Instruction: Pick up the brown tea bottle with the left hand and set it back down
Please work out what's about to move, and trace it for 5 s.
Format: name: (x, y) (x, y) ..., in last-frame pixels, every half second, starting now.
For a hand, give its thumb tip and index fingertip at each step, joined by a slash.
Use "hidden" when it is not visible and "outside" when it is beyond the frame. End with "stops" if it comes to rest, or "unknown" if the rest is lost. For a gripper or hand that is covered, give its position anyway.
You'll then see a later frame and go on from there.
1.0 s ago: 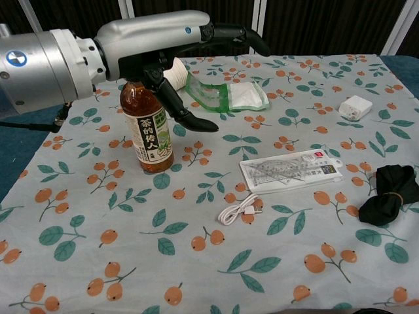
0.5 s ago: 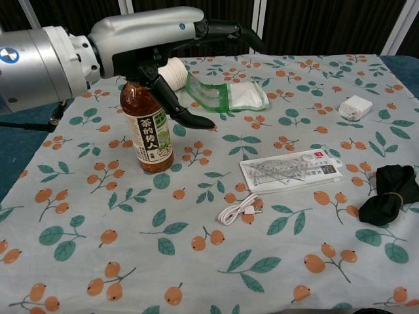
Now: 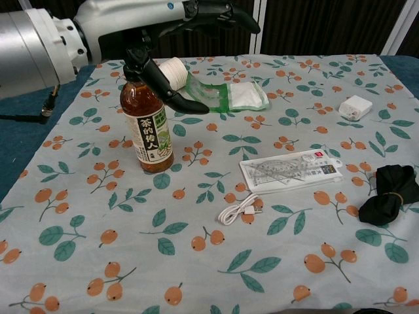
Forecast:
brown tea bottle: (147, 120) (147, 120) (147, 120) (147, 120) (147, 120) (147, 120) (148, 120) (153, 119) (149, 64) (157, 56) (189, 37)
left robot hand: (209, 111)/(259, 32) (139, 44)/(180, 0) (52, 92)/(80, 6) (67, 130)/(81, 62) (110, 143)/(122, 86) (136, 141)/(145, 87) (154, 140)/(163, 90) (163, 135)/(169, 94) (160, 86)/(164, 39) (162, 80)/(180, 29) (197, 65)/(206, 14)

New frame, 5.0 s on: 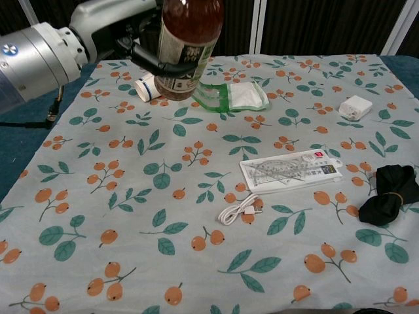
brown tea bottle: (189, 37) (179, 1) (164, 7) (158, 80) (173, 38) (148, 7) (128, 42) (132, 100) (142, 119) (143, 123) (123, 121)
left robot hand: (197, 65)/(206, 14) outside outside (158, 105)/(185, 55) (183, 65)/(200, 7) (164, 11)/(181, 1) (140, 53)/(155, 22) (144, 118)/(152, 75) (153, 134)/(157, 93) (154, 141)/(160, 96) (125, 139)/(140, 87)

